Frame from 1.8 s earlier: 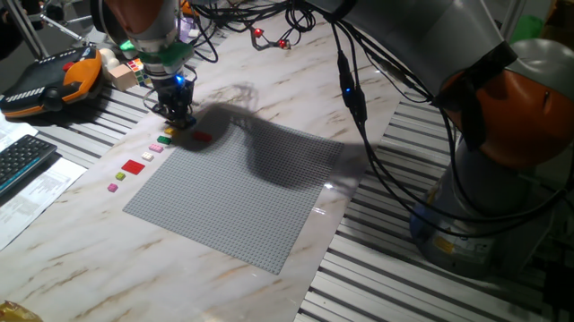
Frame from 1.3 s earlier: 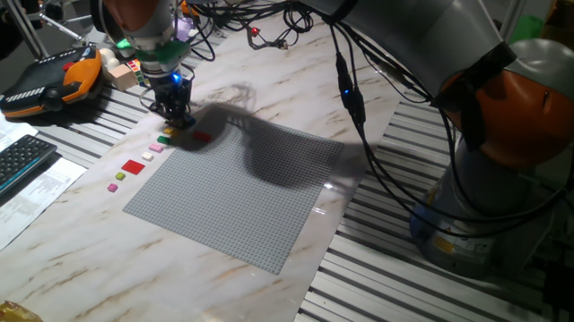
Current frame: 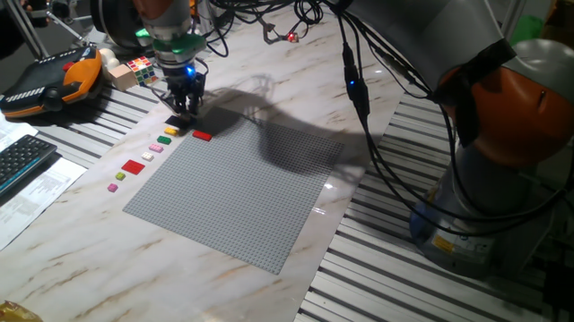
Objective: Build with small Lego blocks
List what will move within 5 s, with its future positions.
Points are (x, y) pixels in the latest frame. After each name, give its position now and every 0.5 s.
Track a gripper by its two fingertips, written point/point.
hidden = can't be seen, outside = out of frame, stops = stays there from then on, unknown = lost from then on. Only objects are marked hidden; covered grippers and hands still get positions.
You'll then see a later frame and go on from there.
blue Lego brick: (189, 116) (189, 116) (189, 116) (189, 116) (189, 117) (190, 119) (191, 123) (193, 132) (197, 139) (196, 136) (195, 134)
gripper: (186, 119)/(193, 114) (186, 120)/(193, 116) (186, 120)/(192, 116) (186, 122)/(192, 117) (186, 119)/(190, 116) (185, 117)/(190, 114) (188, 126)/(193, 123) (191, 134)/(195, 130) (192, 139)/(196, 136) (192, 138)/(197, 135) (192, 134)/(196, 131)

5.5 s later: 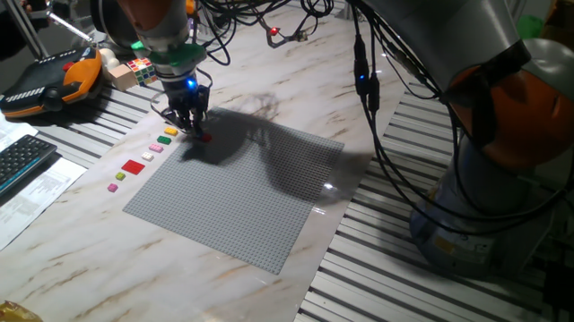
blue Lego brick: (196, 134) (195, 133) (189, 149) (191, 149) (194, 148) stops
gripper: (192, 134)/(196, 130) (192, 134)/(196, 130) (188, 150)/(191, 146) (190, 146)/(193, 142) stops

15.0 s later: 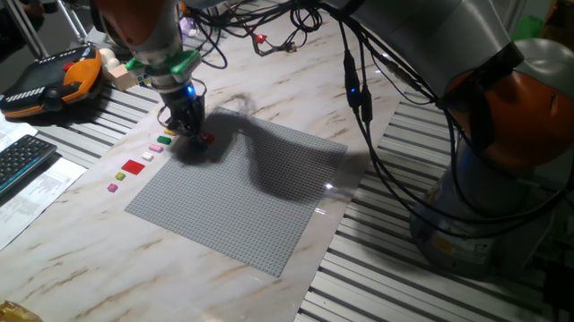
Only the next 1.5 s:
gripper: (197, 140)/(197, 140) (192, 119)/(192, 119) (194, 105)/(194, 105) (195, 98)/(195, 98)

